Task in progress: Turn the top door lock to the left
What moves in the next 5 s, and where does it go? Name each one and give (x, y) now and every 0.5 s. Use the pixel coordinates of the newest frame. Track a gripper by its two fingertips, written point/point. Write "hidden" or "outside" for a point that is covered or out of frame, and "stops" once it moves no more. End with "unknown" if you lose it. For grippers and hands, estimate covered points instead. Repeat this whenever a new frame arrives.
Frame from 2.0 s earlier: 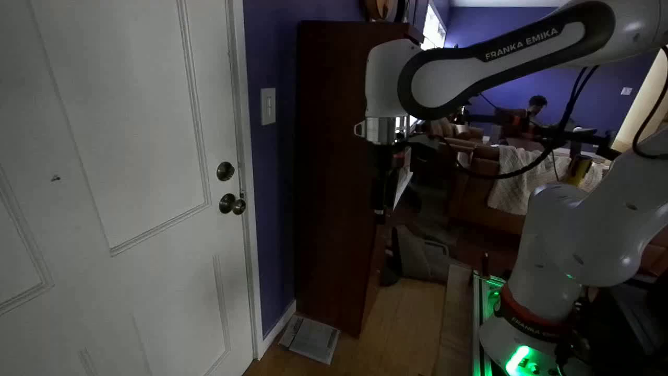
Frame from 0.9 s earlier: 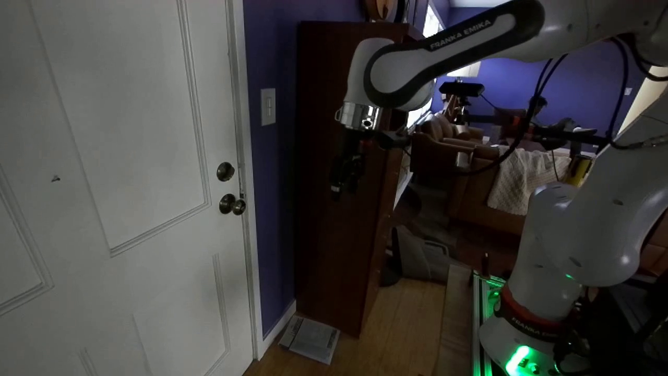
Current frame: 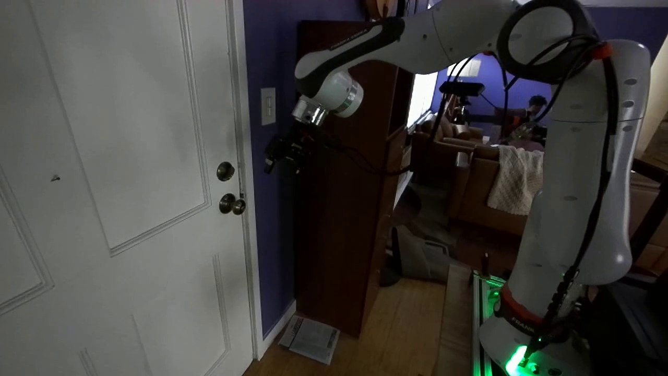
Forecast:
gripper: (289, 180)/(268, 175) (280, 179)/(259, 173) (270, 180)/(249, 172) (256, 181)/(236, 170) (238, 180)/(228, 174) (236, 181)/(227, 176) (233, 176)/(230, 174) stops

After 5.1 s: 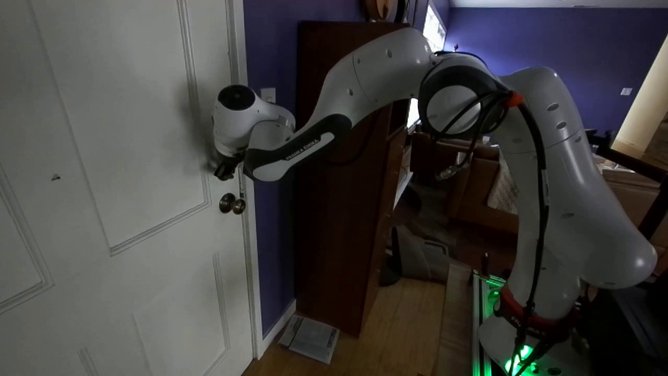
gripper: (230, 171)/(228, 174) (230, 171)/(228, 175) (234, 154)/(225, 168) (244, 148)/(230, 168) (244, 160)/(234, 169) (228, 166)/(227, 167) (227, 166)/(227, 166) (222, 176)/(221, 176) (227, 173)/(226, 174) (263, 150)/(251, 152) (305, 141)/(286, 145)

